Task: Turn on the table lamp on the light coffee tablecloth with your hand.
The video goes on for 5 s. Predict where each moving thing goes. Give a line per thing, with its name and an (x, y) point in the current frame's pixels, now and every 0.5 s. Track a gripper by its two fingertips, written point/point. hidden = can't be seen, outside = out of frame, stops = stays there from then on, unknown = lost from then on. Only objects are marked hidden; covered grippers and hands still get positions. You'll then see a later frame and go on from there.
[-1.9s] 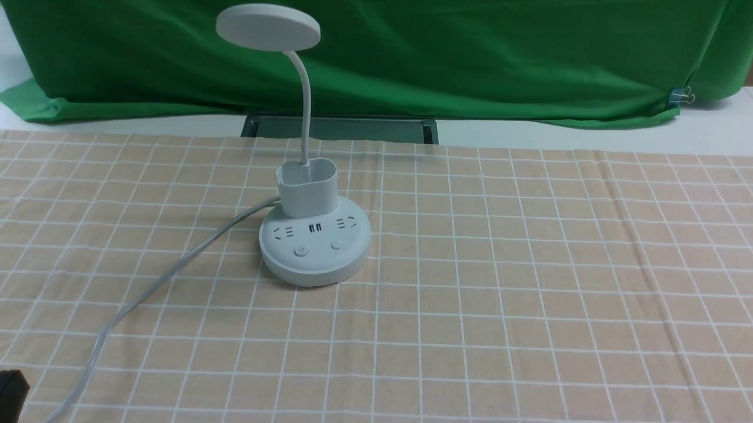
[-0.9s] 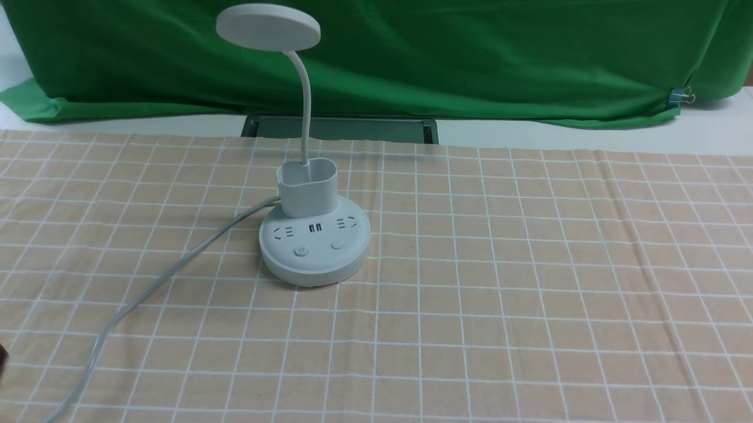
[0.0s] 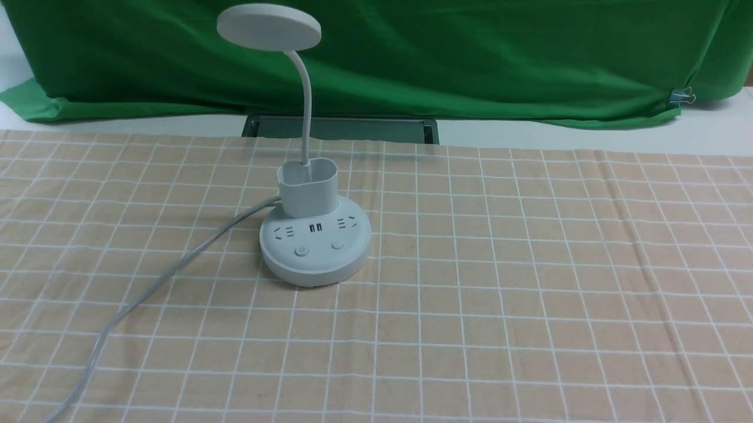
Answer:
robot's left gripper: outside (245, 240)/(247, 239) (331, 211)/(333, 211) (345, 227)/(346, 228) (364, 256)/(366, 257) (362, 264)/(369, 267) (362, 224)/(362, 224) (361, 233)/(361, 233) (350, 231)/(350, 231) stops

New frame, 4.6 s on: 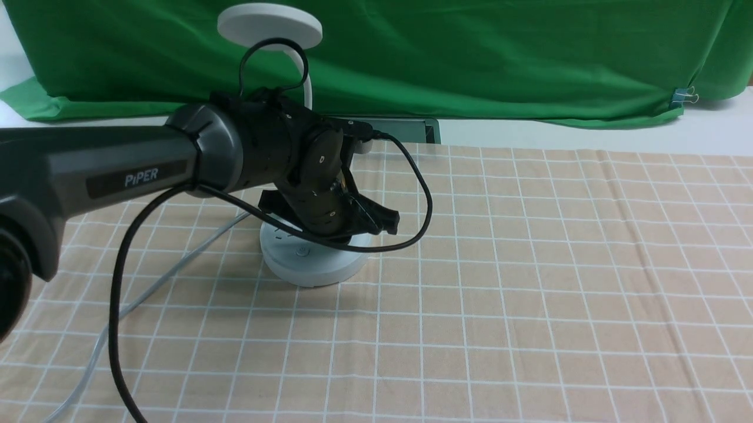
robot's left gripper: (349, 233)/(350, 233) (349, 235)/(349, 235) (350, 240)/(350, 240) (353, 213)/(353, 213) (383, 307)/(384, 307) (332, 261)/(332, 261) (50, 223)/(50, 223) (39, 282)/(39, 282) (24, 255)/(24, 255) outside (30, 370)/(31, 370)

